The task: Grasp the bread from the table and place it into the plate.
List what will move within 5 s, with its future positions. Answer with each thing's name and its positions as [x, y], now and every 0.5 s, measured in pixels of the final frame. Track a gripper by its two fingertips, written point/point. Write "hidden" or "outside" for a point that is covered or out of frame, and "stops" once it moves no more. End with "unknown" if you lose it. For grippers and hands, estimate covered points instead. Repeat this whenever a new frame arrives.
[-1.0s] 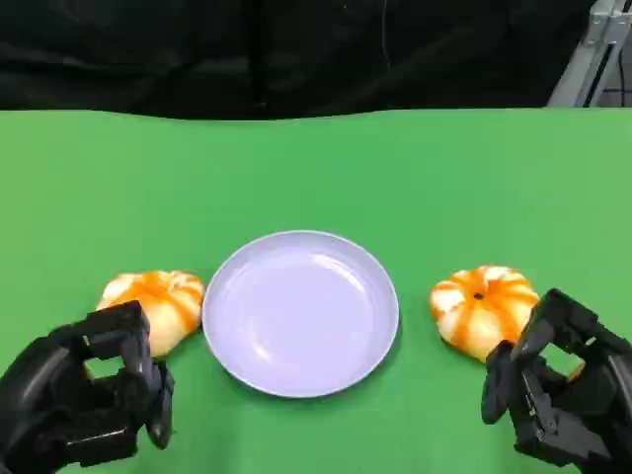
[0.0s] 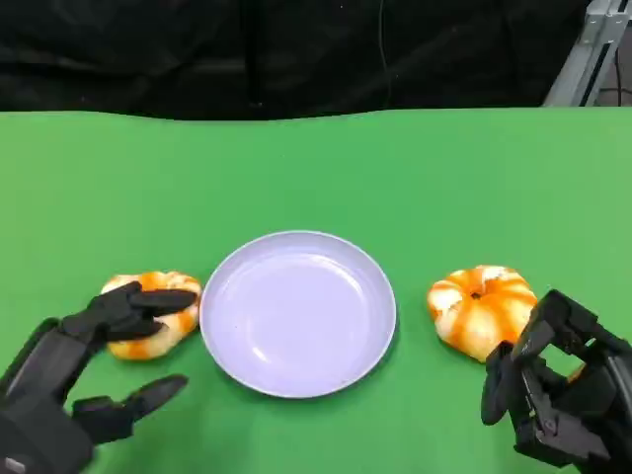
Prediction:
orange-striped bread bun: [152, 314] [152, 314] [152, 314] [152, 314] [154, 314] [161, 303] [185, 271] [231, 229] [306, 281] [302, 305] [308, 326]
left gripper: [185, 380]/[195, 297] [169, 380]/[181, 291] [154, 380]/[167, 285] [144, 371]/[156, 283] [160, 358]/[170, 284] [168, 345]/[172, 277] [190, 315]/[189, 248] [229, 277]/[232, 202] [298, 327]/[310, 257] [286, 351]/[320, 272] [275, 301]/[292, 238]

